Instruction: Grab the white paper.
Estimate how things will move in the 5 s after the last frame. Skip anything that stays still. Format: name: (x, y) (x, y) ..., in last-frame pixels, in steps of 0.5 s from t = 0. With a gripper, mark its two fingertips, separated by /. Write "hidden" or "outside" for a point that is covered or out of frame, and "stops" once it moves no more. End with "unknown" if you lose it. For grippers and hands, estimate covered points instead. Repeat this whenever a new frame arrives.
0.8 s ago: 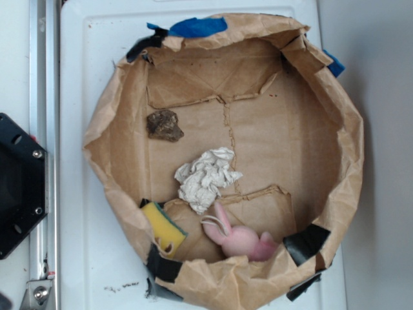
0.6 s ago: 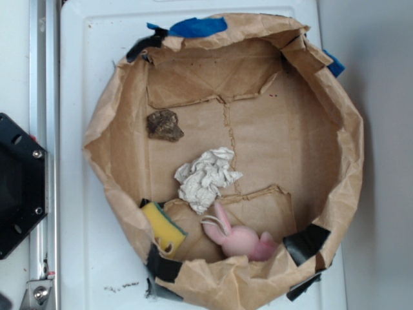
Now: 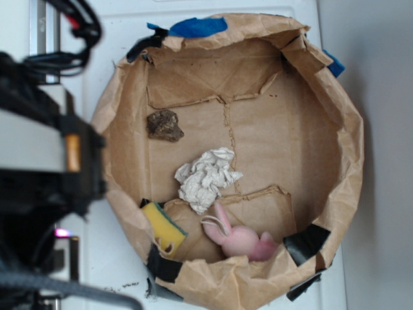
yellow and green sponge: (163, 229) hidden (163, 229) (163, 229) (163, 229) (163, 229) (163, 229) (163, 230) (166, 235) (166, 238) (166, 239)
robot's right gripper: (66, 146)/(64, 254) (169, 158)/(145, 254) (212, 119)/(191, 207) (212, 118)/(192, 206) (257, 123)/(241, 196) (237, 136)/(214, 199) (235, 155)/(208, 212) (223, 165)/(193, 218) (229, 166)/(201, 214) (225, 172)/(203, 212) (215, 172)/(193, 212)

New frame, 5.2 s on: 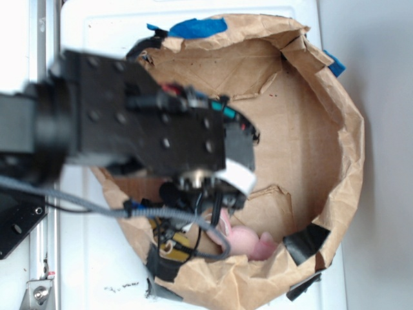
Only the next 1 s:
robot's right gripper: (215, 168)/(193, 211) (226, 158)/(206, 206) (245, 137)/(241, 191)

